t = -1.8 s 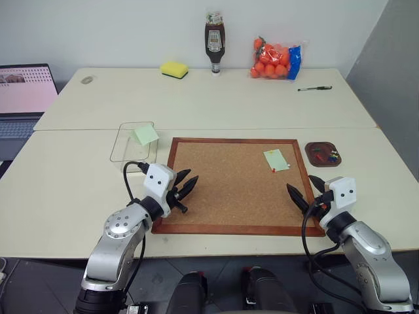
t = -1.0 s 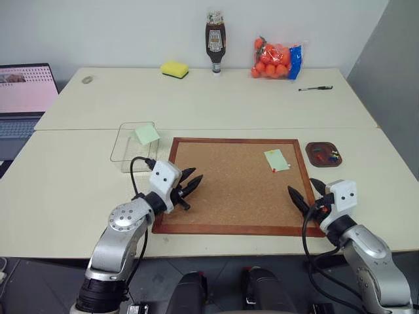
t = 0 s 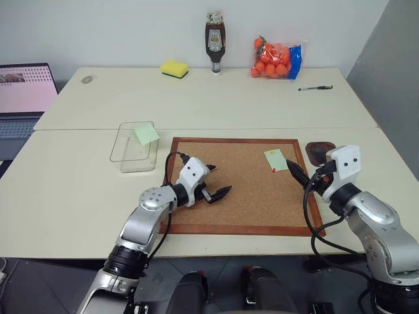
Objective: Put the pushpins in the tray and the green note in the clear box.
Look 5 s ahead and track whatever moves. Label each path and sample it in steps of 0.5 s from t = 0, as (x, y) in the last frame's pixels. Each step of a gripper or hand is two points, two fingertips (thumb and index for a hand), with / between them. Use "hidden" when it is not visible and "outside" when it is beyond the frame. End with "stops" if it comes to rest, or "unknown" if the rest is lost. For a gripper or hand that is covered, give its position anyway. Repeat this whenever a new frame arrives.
left gripper: (216, 166)/(232, 186) (227, 176)/(232, 184) (231, 180)/(233, 183) (232, 181)/(233, 183) stops
right gripper: (286, 159)/(310, 151) (271, 152)/(292, 145) (263, 152)/(282, 145) (264, 152)/(278, 148) (269, 152)/(275, 150) (278, 152)/(281, 150) (297, 150)/(300, 148) (316, 148)/(318, 147) (316, 153)/(324, 150) (312, 151)/(324, 146) (301, 160)/(315, 155)
human hand: outside outside outside outside outside outside outside (17, 137)/(31, 122) (17, 144)/(22, 134) outside outside

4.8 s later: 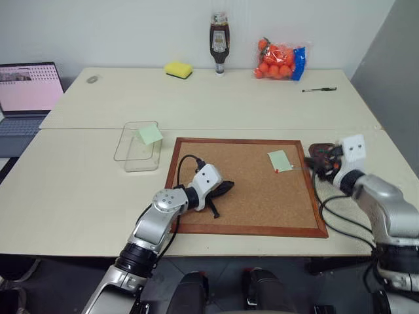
right gripper: (304, 159)/(318, 154) (298, 162)/(310, 157) (292, 165)/(303, 161) (288, 166)/(294, 163) (287, 164)/(289, 162) (288, 162)/(291, 160) (293, 157)/(296, 156) (309, 150)/(312, 148) (316, 146)/(319, 144) (323, 142)/(326, 140) (322, 143)/(328, 138)

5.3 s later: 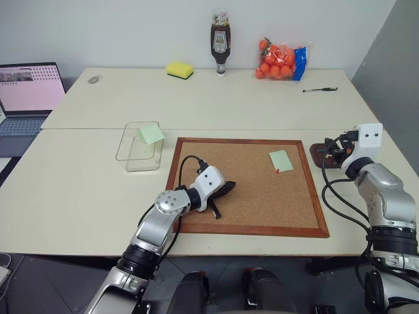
green paper note: (282, 162) (282, 162) (282, 162) (282, 162) (282, 162) (279, 154) (276, 152) (267, 156) (259, 154) stops
left gripper: (235, 182)/(236, 184) (236, 182)/(237, 184) (236, 182)/(237, 184) (236, 182)/(237, 184) (236, 182)/(237, 184) (236, 182)/(237, 184) (238, 166)/(242, 173) (244, 140)/(251, 161) (263, 142)/(267, 162) (262, 147)/(265, 161) (260, 153)/(262, 160)
right gripper: (317, 147)/(327, 138) (307, 151)/(320, 146) (275, 172)/(285, 166) (274, 171)/(283, 166) (275, 170)/(280, 167) (279, 155)/(281, 153) (278, 150)/(280, 148) (269, 154)/(271, 151) (263, 152)/(264, 150) (265, 148)/(267, 146) (267, 144)/(269, 141)

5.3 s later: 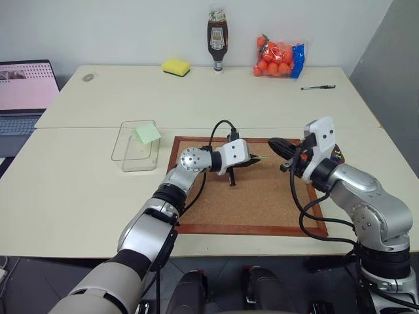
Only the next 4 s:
green paper note: (257, 157) (247, 150) (244, 149) (242, 149) (232, 140) (189, 129) (133, 133) (129, 145) hidden
left gripper: (259, 156)/(261, 160) (250, 150)/(253, 152) (247, 149)/(249, 151) (246, 149)/(248, 151) (236, 140)/(238, 142) (190, 130)/(192, 132) (135, 133)/(137, 135) (113, 130)/(133, 131) (146, 120)/(173, 125)
right gripper: (268, 141)/(270, 139) (307, 149)/(309, 147) (316, 148)/(318, 147) (312, 148)/(322, 144) (297, 148)/(312, 140) (252, 153)/(263, 138) (207, 159)/(213, 139) (206, 154)/(212, 134) (235, 146)/(247, 130)

